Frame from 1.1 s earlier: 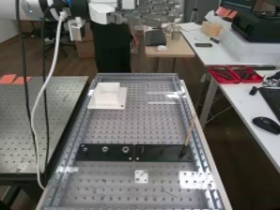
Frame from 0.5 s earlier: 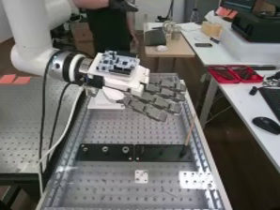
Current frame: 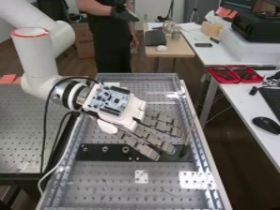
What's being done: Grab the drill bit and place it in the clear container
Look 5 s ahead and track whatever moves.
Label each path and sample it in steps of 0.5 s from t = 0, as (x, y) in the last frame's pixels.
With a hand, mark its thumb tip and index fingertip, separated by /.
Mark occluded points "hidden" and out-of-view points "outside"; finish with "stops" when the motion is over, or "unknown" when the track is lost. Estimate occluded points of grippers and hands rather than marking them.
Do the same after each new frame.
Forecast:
five-fingered robot hand: (138, 141)/(158, 158) (142, 149)/(160, 169) (146, 157)/(161, 181) (152, 156)/(168, 181) (156, 155)/(171, 180) (158, 155)/(173, 180) (159, 154)/(175, 180) (160, 154)/(177, 180) (161, 154)/(178, 180) (162, 154)/(179, 180) (162, 137)/(182, 158)
human hand in black glove on the left: (132, 19)/(139, 20) (133, 23)/(141, 24) (135, 27)/(143, 28) (137, 28)/(144, 29) (138, 29)/(145, 30) (138, 29)/(146, 31) (139, 30)/(146, 31) (139, 30)/(147, 32) (139, 30)/(147, 32) (139, 30)/(147, 32) outside

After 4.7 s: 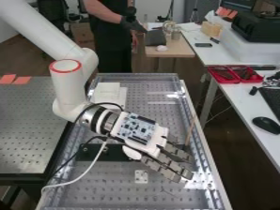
thin drill bit: hidden hidden hidden (160, 77) (162, 79) (161, 90) (154, 92) (147, 90) stops
five-fingered robot hand: (162, 154)/(179, 180) (162, 126)/(183, 144) (162, 98)/(187, 107) (163, 70)/(190, 71) (165, 72)/(186, 72) (163, 85)/(183, 87) (164, 87)/(182, 90) (162, 81)/(180, 83) (147, 54)/(172, 53) (133, 27)/(164, 23) (129, 18)/(165, 15)
human hand in black glove on the left: (140, 30)/(147, 32) outside outside outside (139, 7)/(147, 9) (139, 13)/(147, 15) (139, 10)/(147, 12) (139, 7)/(147, 8) outside outside outside
bare human hand on the right: (137, 43)/(135, 48) outside outside outside outside (137, 43)/(135, 47) (141, 33)/(139, 38) (145, 25)/(143, 30) (146, 30)/(148, 33) (148, 35)/(154, 36) (148, 38)/(156, 37)

